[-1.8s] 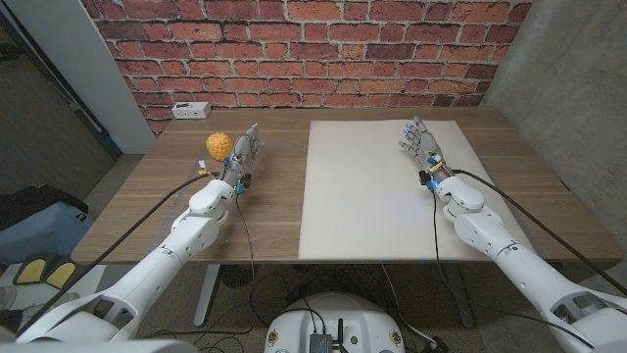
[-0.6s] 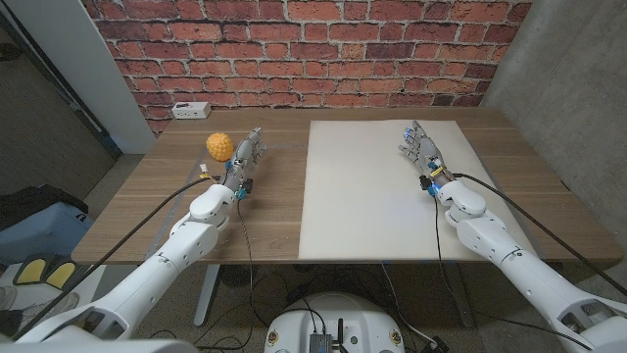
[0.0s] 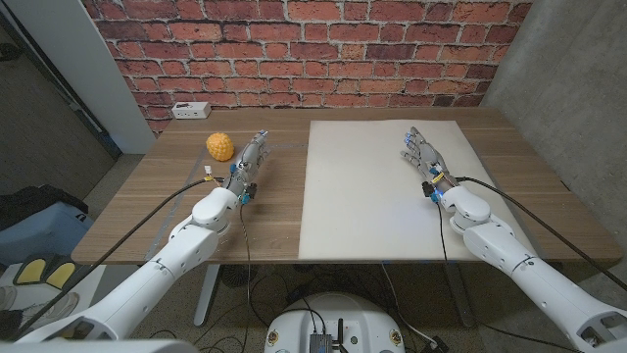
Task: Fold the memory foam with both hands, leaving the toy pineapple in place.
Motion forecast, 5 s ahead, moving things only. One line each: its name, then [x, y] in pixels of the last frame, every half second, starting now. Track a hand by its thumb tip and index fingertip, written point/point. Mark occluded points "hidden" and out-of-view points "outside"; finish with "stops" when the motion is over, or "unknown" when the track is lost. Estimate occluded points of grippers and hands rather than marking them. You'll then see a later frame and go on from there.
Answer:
left robot hand: [269, 150]/[266, 131] [275, 137]/[270, 132] [285, 142]/[276, 133] [293, 146]/[282, 134] [302, 154]/[290, 137] [311, 161]/[301, 141] [321, 169]/[312, 146] [328, 176]/[321, 150] [333, 183]/[327, 155] [338, 190]/[333, 162] [342, 198]/[339, 169]
right robot hand: [402, 153]/[412, 127] [407, 156]/[413, 131] [412, 160]/[415, 137] [418, 164]/[415, 142] [426, 167]/[415, 148] [426, 168]/[425, 154] [425, 170]/[434, 161] [427, 174]/[443, 168] [433, 182]/[451, 175] [437, 191]/[457, 183] [441, 201]/[461, 192]

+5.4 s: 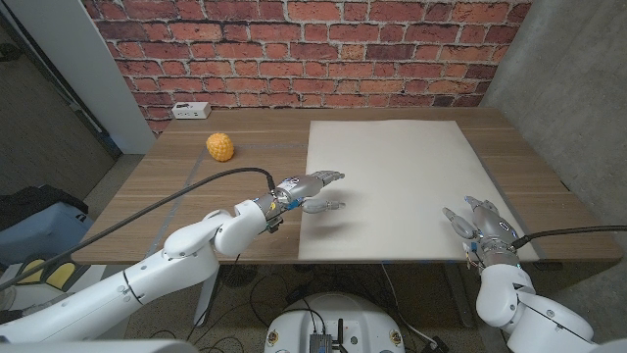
left robot hand: [345, 205]/[344, 176] [349, 213]/[350, 183] [351, 221]/[355, 190] [349, 228]/[356, 196] [348, 236]/[358, 202] [348, 239]/[360, 206] [346, 241]/[358, 206] [342, 238]/[354, 204] [339, 239]/[353, 206] [334, 244]/[353, 211] [328, 250]/[352, 218]
right robot hand: [444, 209]/[465, 198] [450, 218]/[473, 205] [456, 227]/[481, 212] [462, 236]/[487, 219] [466, 253]/[489, 234] [465, 277]/[485, 248] [460, 262]/[477, 225] [446, 230]/[458, 183] [442, 229]/[454, 183] [445, 235]/[458, 193] [447, 236]/[459, 195]

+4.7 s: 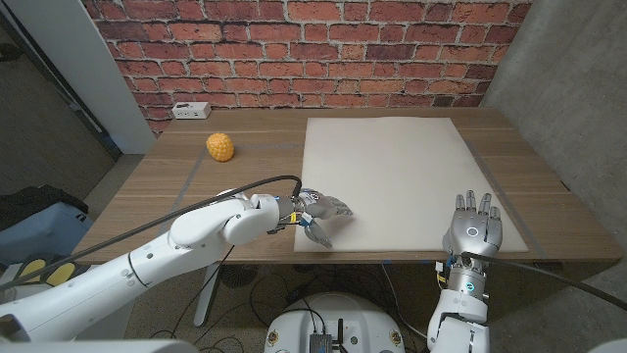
white memory foam sheet: [395, 186] [395, 186] [396, 187] [398, 187] [393, 184] [363, 165] [366, 161] [368, 161] [371, 168] stops
left robot hand: [331, 246]/[353, 214] [326, 252]/[351, 222] [329, 244]/[350, 222] [331, 235]/[349, 222] [332, 226]/[347, 219] [326, 215]/[336, 204] [332, 206]/[342, 197] [329, 201]/[340, 192] [328, 208]/[341, 200] [328, 209]/[340, 202] [317, 204]/[329, 197]
right robot hand: [447, 236]/[459, 195] [447, 236]/[459, 195] [450, 236]/[463, 195] [452, 236]/[466, 196] [455, 235]/[469, 197] [459, 233]/[472, 202] [452, 232]/[465, 198] [449, 230]/[461, 189] [446, 227]/[457, 187] [446, 227]/[455, 191] [448, 226]/[456, 198]

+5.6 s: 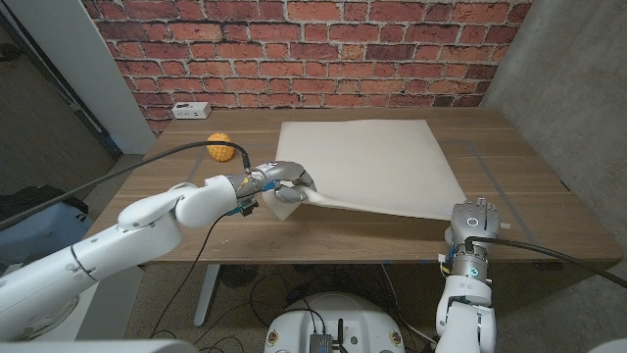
white memory foam sheet: [367, 169] [368, 165] [368, 160] [365, 156] [363, 149] [362, 143] [361, 142] [358, 141] [356, 140] stops
left robot hand: [305, 197]/[315, 190] [295, 185]/[304, 177] [296, 174]/[305, 166] [302, 161]/[311, 155] [303, 151]/[312, 145] [295, 145]/[302, 138] [289, 143]/[295, 136] [292, 142]/[295, 133] [293, 140]/[294, 130] [292, 137]/[293, 128] [292, 134]/[291, 126]
right robot hand: [452, 225]/[458, 206] [456, 219]/[464, 203] [456, 206]/[462, 191] [445, 190]/[450, 174] [444, 176]/[450, 161] [453, 166]/[458, 152] [454, 156]/[458, 144] [449, 146]/[455, 134] [444, 137]/[452, 125] [439, 130]/[448, 118] [434, 123]/[443, 110]

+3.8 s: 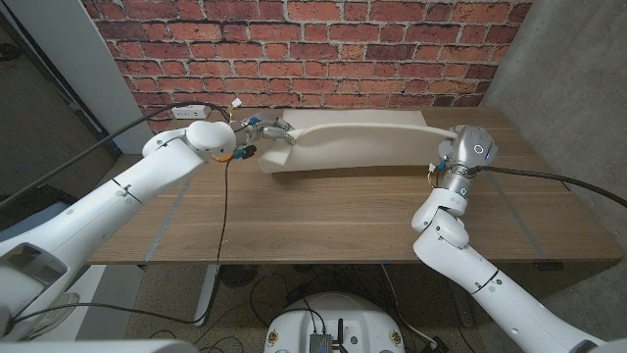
white memory foam sheet: [357, 140] [355, 139] [353, 137] [352, 135] [352, 132] [354, 128] [355, 125] [356, 123] [357, 120] [359, 117] [361, 114]
left robot hand: [293, 141]/[295, 131] [293, 138]/[293, 129] [292, 135]/[292, 127] [292, 132]/[290, 125] [292, 127]/[289, 120] [294, 120]/[291, 114] [296, 114]/[293, 108] [299, 110]/[296, 103] [301, 106]/[299, 99] [304, 103]/[302, 97] [307, 100]/[304, 93]
right robot hand: [446, 140]/[454, 128] [441, 133]/[449, 121] [436, 126]/[445, 113] [431, 119]/[441, 106] [427, 112]/[438, 99] [425, 106]/[436, 94] [425, 103]/[435, 90] [424, 100]/[435, 87] [424, 97]/[436, 83] [424, 92]/[441, 72] [426, 88]/[453, 62]

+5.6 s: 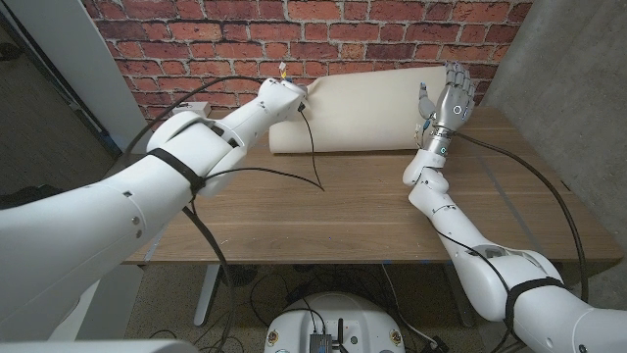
left robot hand: [309, 97]/[305, 90] [311, 95]/[307, 88] [312, 94]/[308, 87] [312, 94]/[308, 87] [311, 95]/[307, 87] [307, 86]/[299, 80] [309, 75]/[299, 66] [320, 73]/[311, 57] [331, 92]/[320, 69] [337, 118]/[324, 90] [332, 129]/[330, 99]
right robot hand: [422, 83]/[449, 63] [397, 92]/[410, 77] [375, 102]/[382, 89] [358, 113]/[363, 99] [354, 118]/[357, 107] [350, 121]/[353, 107] [347, 124]/[351, 110] [347, 126]/[351, 113] stops

